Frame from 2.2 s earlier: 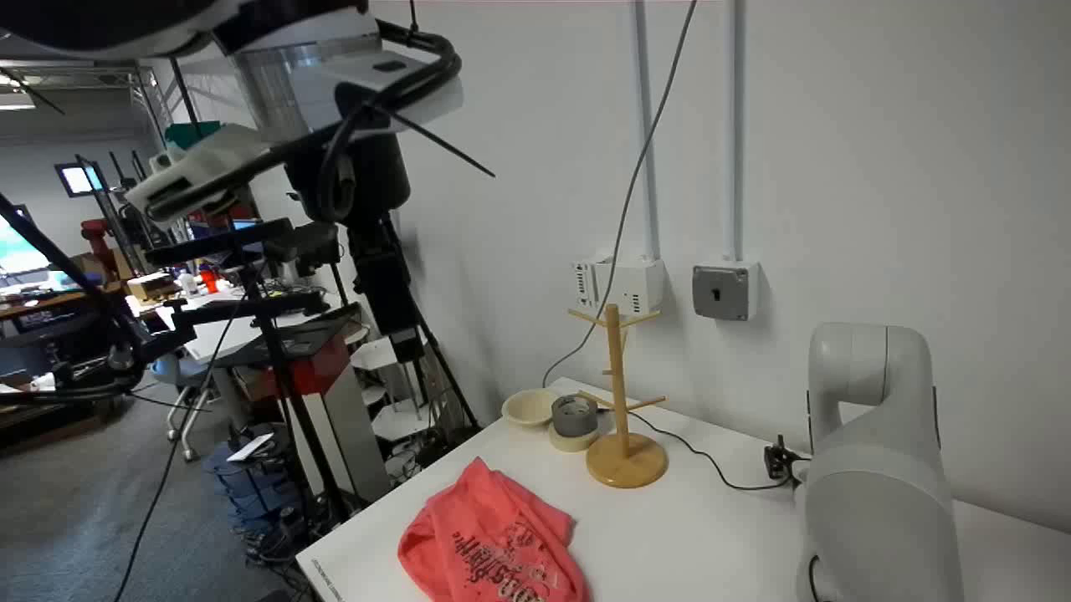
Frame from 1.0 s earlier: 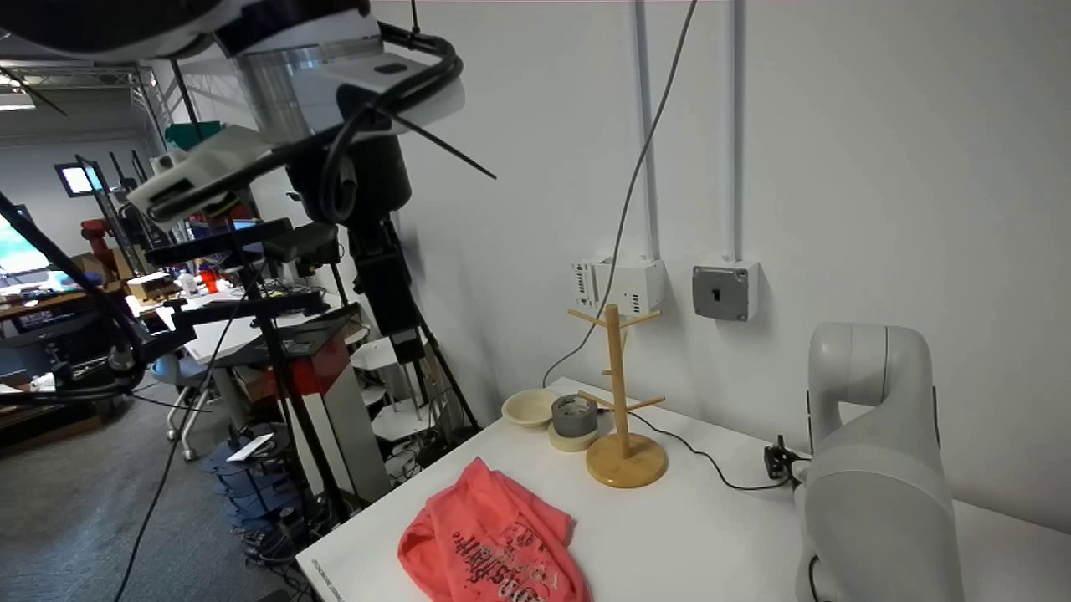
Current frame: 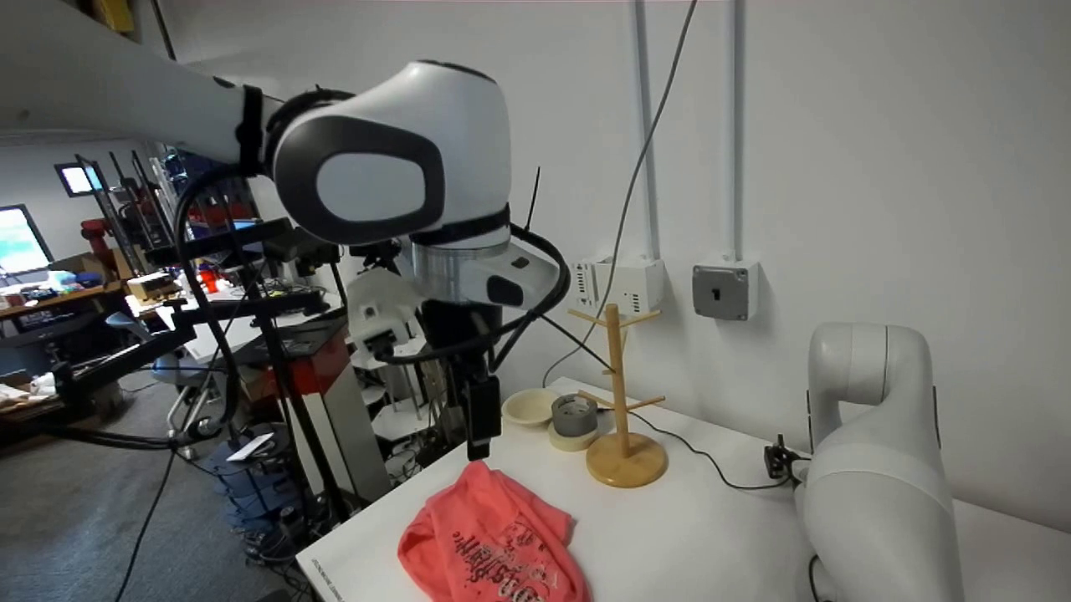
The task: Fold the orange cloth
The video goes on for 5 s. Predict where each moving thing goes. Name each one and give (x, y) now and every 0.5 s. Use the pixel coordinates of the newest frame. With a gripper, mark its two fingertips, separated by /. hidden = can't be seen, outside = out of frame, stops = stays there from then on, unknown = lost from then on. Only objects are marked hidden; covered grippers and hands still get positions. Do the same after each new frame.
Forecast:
gripper: (480, 457)/(459, 410) (460, 505)/(443, 454) (451, 515)/(434, 465) (447, 512)/(429, 464) (439, 492)/(415, 455) (418, 484)/(392, 453) (418, 485)/(393, 454) (430, 497)/(401, 472) (434, 495)/(404, 475) (434, 501)/(405, 483) (435, 513)/(404, 499)

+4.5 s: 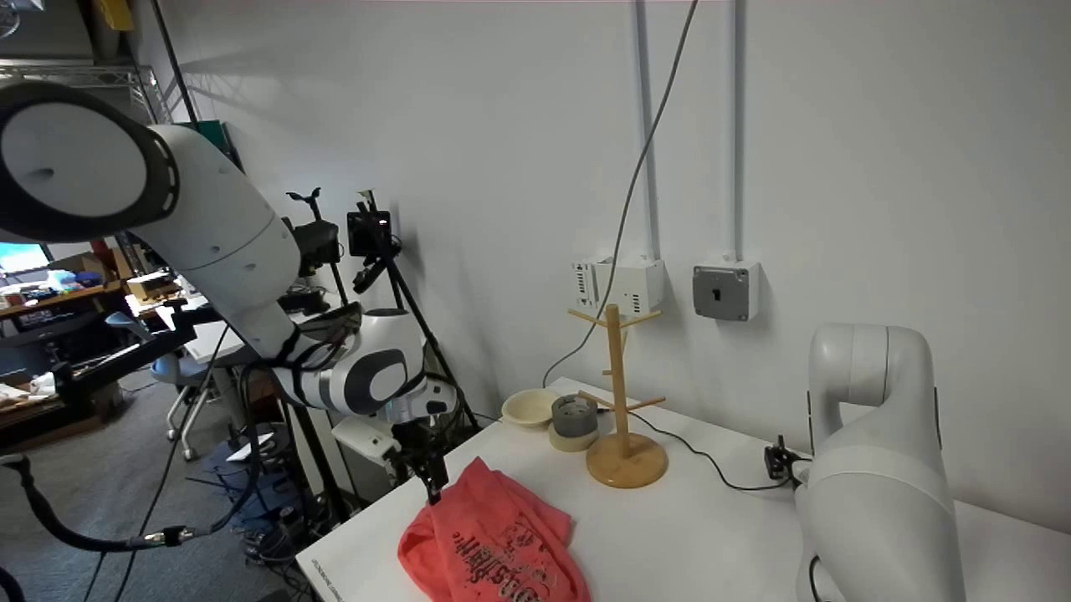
orange printed cloth: (494, 542) (494, 542) (494, 542) (494, 542) (494, 542) (495, 541) (490, 537) (491, 532) (497, 537) (511, 551) (528, 563)
gripper: (435, 499)/(405, 482) (434, 512)/(404, 498) (440, 519)/(408, 509) (444, 526)/(412, 516) (448, 532)/(423, 524) (444, 526)/(438, 524) (443, 509)/(440, 507) (458, 478)/(455, 474) (468, 490)/(466, 486) (500, 533)/(498, 527) (493, 570)/(493, 563)

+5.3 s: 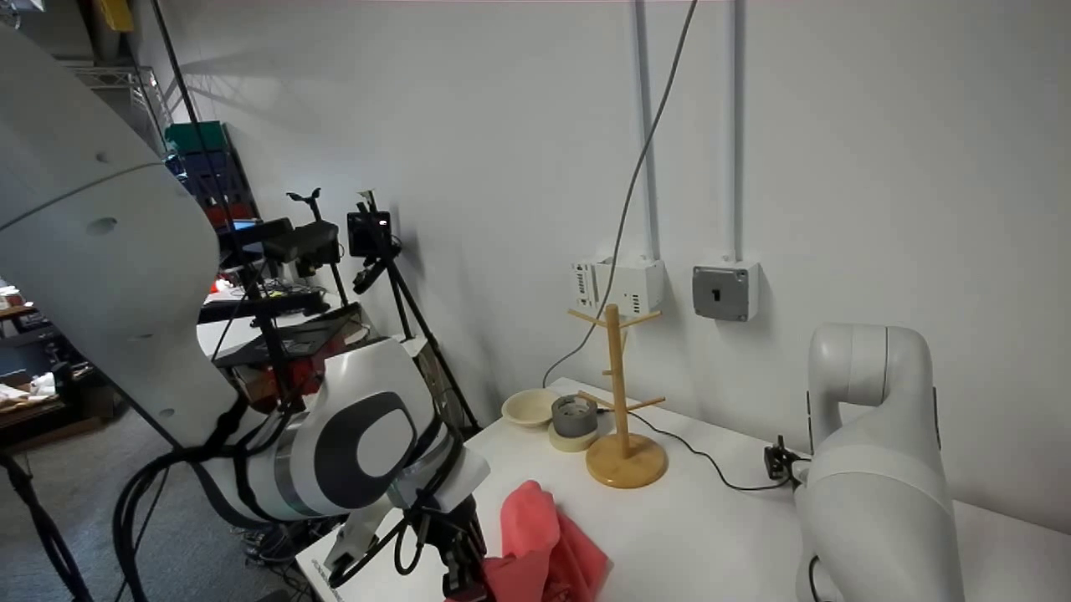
orange printed cloth: (535, 567) (539, 567) (542, 568) (546, 568) (549, 567) stops
gripper: outside/(489, 595) outside outside outside/(539, 582) (529, 575)/(524, 535) (517, 532)/(507, 496) (510, 535)/(498, 500) (519, 536)/(503, 504) (526, 539)/(516, 520) (530, 534)/(528, 532) (539, 531)/(537, 528)

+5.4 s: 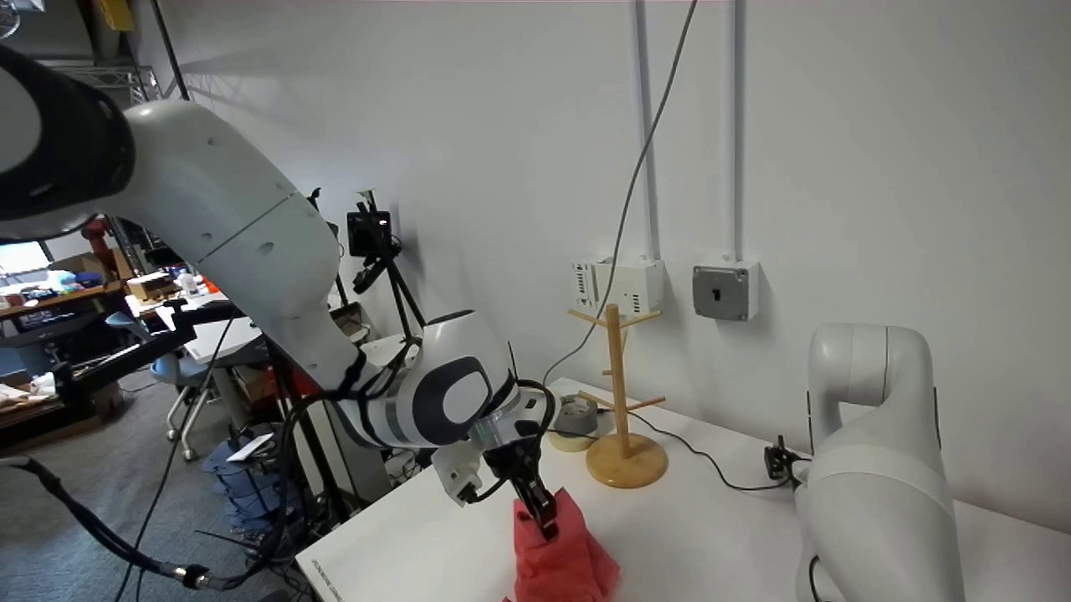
gripper: (551, 534)/(549, 532) (540, 582)/(538, 579) outside outside outside (487, 556)/(476, 520) (506, 517)/(490, 485) (509, 510)/(492, 480) (521, 509)/(502, 481) (542, 514)/(521, 488) (552, 511)/(538, 494)

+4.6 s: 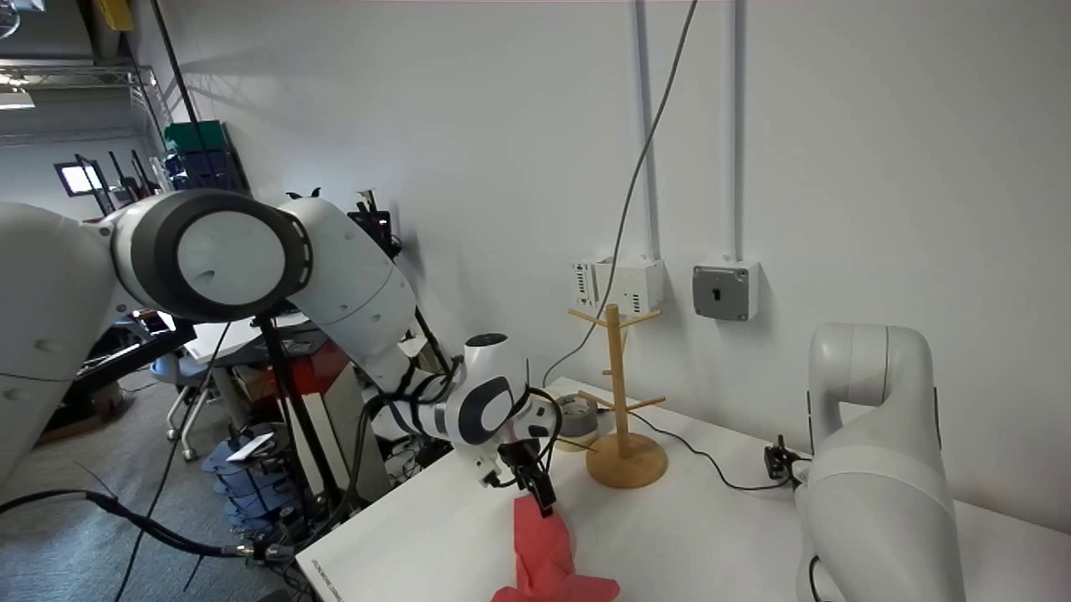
gripper: (547, 513)/(525, 488) (552, 509)/(541, 495) (555, 505)/(553, 502) (553, 514)/(551, 512) (555, 538)/(553, 535) (522, 577)/(521, 573) outside outside/(478, 561) (482, 586)/(478, 528) (497, 567)/(479, 515) (498, 567)/(479, 515)

